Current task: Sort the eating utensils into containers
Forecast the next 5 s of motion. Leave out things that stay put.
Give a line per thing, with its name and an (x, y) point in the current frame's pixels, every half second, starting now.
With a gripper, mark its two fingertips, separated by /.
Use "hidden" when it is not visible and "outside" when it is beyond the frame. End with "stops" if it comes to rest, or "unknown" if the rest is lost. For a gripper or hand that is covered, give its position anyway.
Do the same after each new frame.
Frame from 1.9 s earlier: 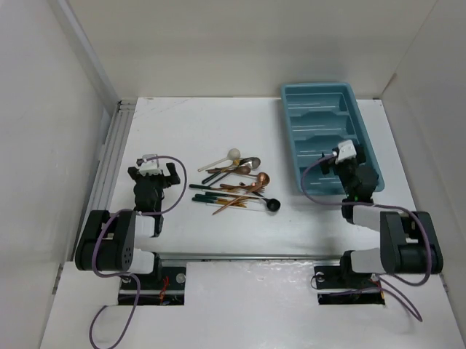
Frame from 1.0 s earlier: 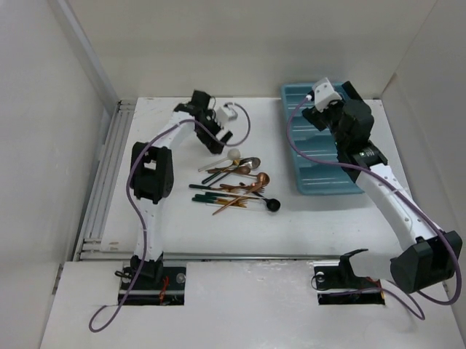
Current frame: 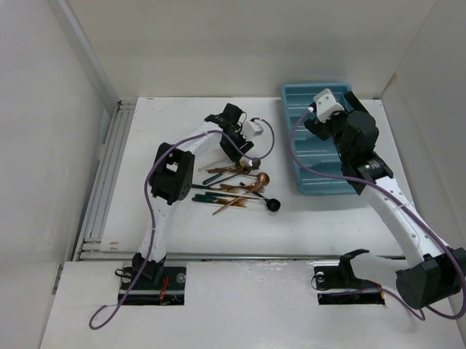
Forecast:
white spoon: (221, 160) (227, 142) (233, 124) (239, 112) (246, 114) (270, 134) (298, 159) (327, 184) stops
gold fork with green handle: (224, 172) (224, 172) (224, 172) (224, 172) (224, 172) (224, 172) (224, 172) (224, 172) (224, 172) (221, 169) (223, 153)
robot's left gripper: (231, 151)/(238, 161) (229, 126)/(236, 132) (232, 63)/(240, 64) (239, 89)/(247, 89) (243, 92)/(251, 92) (227, 97)/(246, 113) (210, 156)/(219, 178) (212, 173)/(215, 187) (219, 168)/(223, 176) (218, 172)/(219, 173) (221, 157)/(223, 159)
robot's right gripper: (322, 116)/(349, 99) (312, 115)/(336, 94) (243, 119)/(259, 103) (226, 125)/(238, 111) (237, 118)/(237, 118) (317, 136)/(318, 137) (325, 168)/(328, 174) (328, 157)/(339, 173) (319, 136)/(339, 142) (324, 133)/(344, 137) (302, 135)/(323, 133)

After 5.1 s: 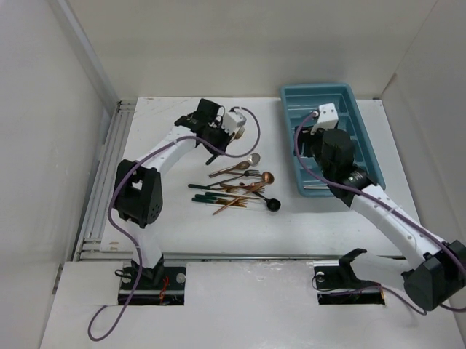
gold fork with green handle: (224, 148) (233, 106) (237, 100) (274, 113) (331, 135) (334, 145) (331, 154) (329, 158) stops
robot's left gripper: (222, 150)/(224, 152) (238, 112)/(240, 112) (243, 110)/(245, 109) (238, 116)/(258, 122) (220, 115)/(243, 125) (214, 121)/(237, 132) (211, 116)/(233, 130) (224, 138)/(229, 147) (225, 158)/(230, 165) (228, 156)/(233, 165) (227, 160)/(232, 168)
robot's right gripper: (293, 135)/(314, 131) (233, 132)/(251, 117) (233, 127)/(238, 125) (267, 128)/(270, 129) (314, 149)/(316, 152) (311, 143)/(314, 151) (300, 110)/(319, 121) (306, 125)/(332, 120) (302, 130)/(327, 122) (303, 129)/(327, 119) (306, 127)/(331, 117)

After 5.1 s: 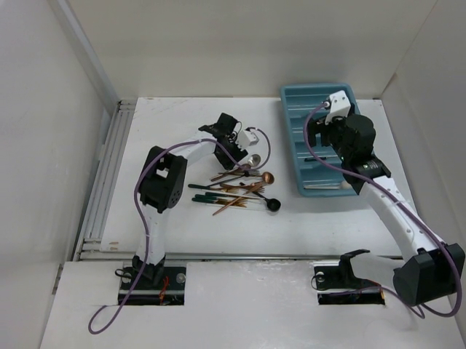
dark metal fork: (234, 178) (234, 178) (234, 179) (234, 179) (234, 178) (231, 172) (232, 169) (235, 157) (259, 131) (324, 138) (324, 154)
copper fork: (239, 190) (239, 189) (239, 189) (239, 189) (238, 185) (236, 179) stops
brown wooden fork: (242, 188) (242, 188) (242, 188) (242, 187) (242, 185) (242, 178) stops
silver spoon: (237, 168) (238, 170) (240, 172) (240, 173) (241, 171) (242, 160) (243, 156) stops
brown wooden spoon: (232, 172) (233, 174) (234, 177) (234, 177) (234, 175) (234, 166) stops
robot's left gripper: (227, 160)/(232, 168) (230, 162)/(235, 171) (228, 164)/(232, 172) (233, 156)/(237, 166) (230, 177)/(233, 184) (230, 171)/(233, 177) (233, 167)/(234, 169) (227, 166)/(228, 167) (268, 119)/(269, 120) (330, 138)/(331, 139) (316, 131)/(328, 153)
robot's right gripper: (306, 127)/(332, 117) (308, 127)/(334, 118) (309, 129)/(334, 120) (308, 130)/(334, 120) (309, 133)/(335, 123) (311, 134)/(336, 123) (313, 134)/(339, 123) (314, 134)/(340, 123) (334, 123)/(364, 118) (383, 124)/(423, 127) (375, 133)/(415, 134)

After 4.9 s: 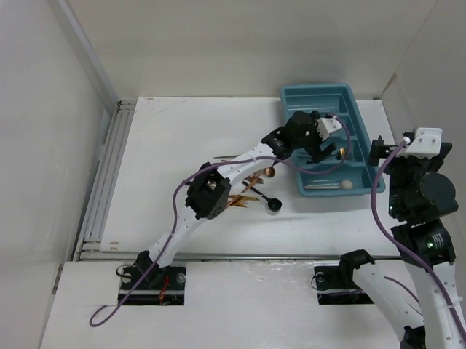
gold fork with green handle: (208, 185) (208, 185) (208, 185) (208, 185) (211, 169) (310, 123) (330, 146) (324, 159) stops
copper fork: (234, 178) (234, 178) (234, 178) (234, 178) (233, 170) (233, 169) hidden hidden (233, 169) (233, 168) (229, 169)
silver spoon: (243, 156) (243, 156) (243, 156) (243, 156) (243, 153) (243, 153) (243, 153) (243, 153) (243, 153) (243, 153) (242, 146)
brown wooden spoon: (234, 162) (234, 162) (234, 162) (234, 162) (235, 158) (235, 158) (235, 158) (235, 158) (235, 158) (235, 158) (234, 149)
copper spoon: (250, 167) (250, 167) (250, 167) (250, 167) (253, 159) (253, 159) (253, 159) (253, 159) (253, 159) (253, 159) (254, 150)
robot's left gripper: (319, 130)/(331, 152) (241, 107)/(256, 124) (191, 170)/(194, 188) (192, 179)/(192, 184) (194, 173)/(194, 176) (292, 128)/(293, 131) (320, 145)/(321, 148) (303, 136)/(314, 154) (218, 151)/(226, 163) (219, 161)/(223, 170) (218, 174)/(219, 175)
robot's right gripper: (380, 134)/(421, 135) (337, 132)/(367, 132) (311, 141)/(340, 137) (315, 141)/(344, 138) (318, 139)/(348, 136) (352, 113)/(387, 114) (370, 117)/(408, 115) (365, 118)/(405, 114) (344, 118)/(379, 110) (338, 119)/(372, 110) (342, 118)/(377, 110)

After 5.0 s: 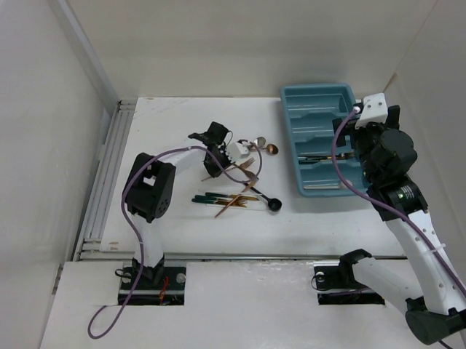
copper fork: (229, 169) (296, 140) (324, 144) (325, 153) stops
brown wooden fork: (242, 169) (242, 169) (242, 169) (242, 169) (242, 169) (242, 169) (245, 164) (259, 143) (325, 131) (323, 151) (323, 153)
robot's left gripper: (218, 174)/(219, 175) (273, 127)/(274, 128) (311, 149)/(314, 154) (296, 124)/(308, 142) (238, 153)/(247, 170) (237, 152)/(234, 170) (235, 165)/(234, 167) (240, 146)/(240, 148) (319, 134)/(320, 136) (309, 134)/(319, 149) (233, 108)/(242, 120)
robot's right gripper: (342, 118)/(377, 110) (347, 118)/(382, 110) (364, 118)/(404, 111) (356, 118)/(395, 108) (326, 121)/(358, 110) (323, 123)/(354, 108) (324, 125)/(355, 109) (329, 123)/(362, 109) (347, 119)/(384, 111) (355, 120)/(394, 112) (342, 120)/(378, 109)

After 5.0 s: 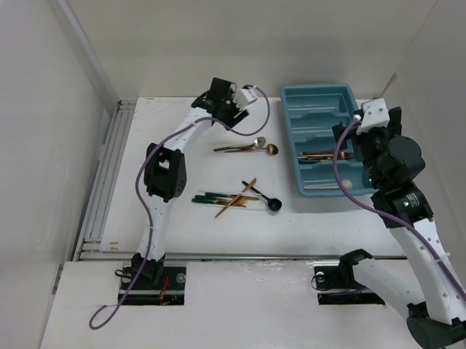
silver spoon: (242, 145) (243, 149) (247, 156) (251, 160) (253, 160) (251, 156) (248, 155) (245, 153) (294, 136) (333, 160) (339, 181)
brown wooden spoon: (234, 148) (237, 152) (244, 161) (250, 168) (250, 168) (250, 164) (254, 164) stops
copper spoon: (254, 150) (254, 151) (258, 158) (260, 164) stops
robot's left gripper: (227, 111)/(235, 124) (220, 135)/(226, 146) (233, 150)/(238, 161) (244, 144)/(252, 155) (248, 143)/(256, 153) (249, 147)/(255, 154) (245, 146)/(251, 153) (243, 153)/(244, 155) (278, 134)/(279, 135) (339, 163)/(340, 166) (322, 144)/(333, 164)
robot's right gripper: (341, 120)/(377, 109) (330, 116)/(363, 102) (331, 116)/(364, 102) (333, 116)/(367, 102) (334, 116)/(368, 103) (335, 116)/(369, 103) (336, 116)/(371, 103) (337, 116)/(372, 104) (343, 118)/(380, 106) (360, 124)/(401, 115) (357, 125)/(397, 115)

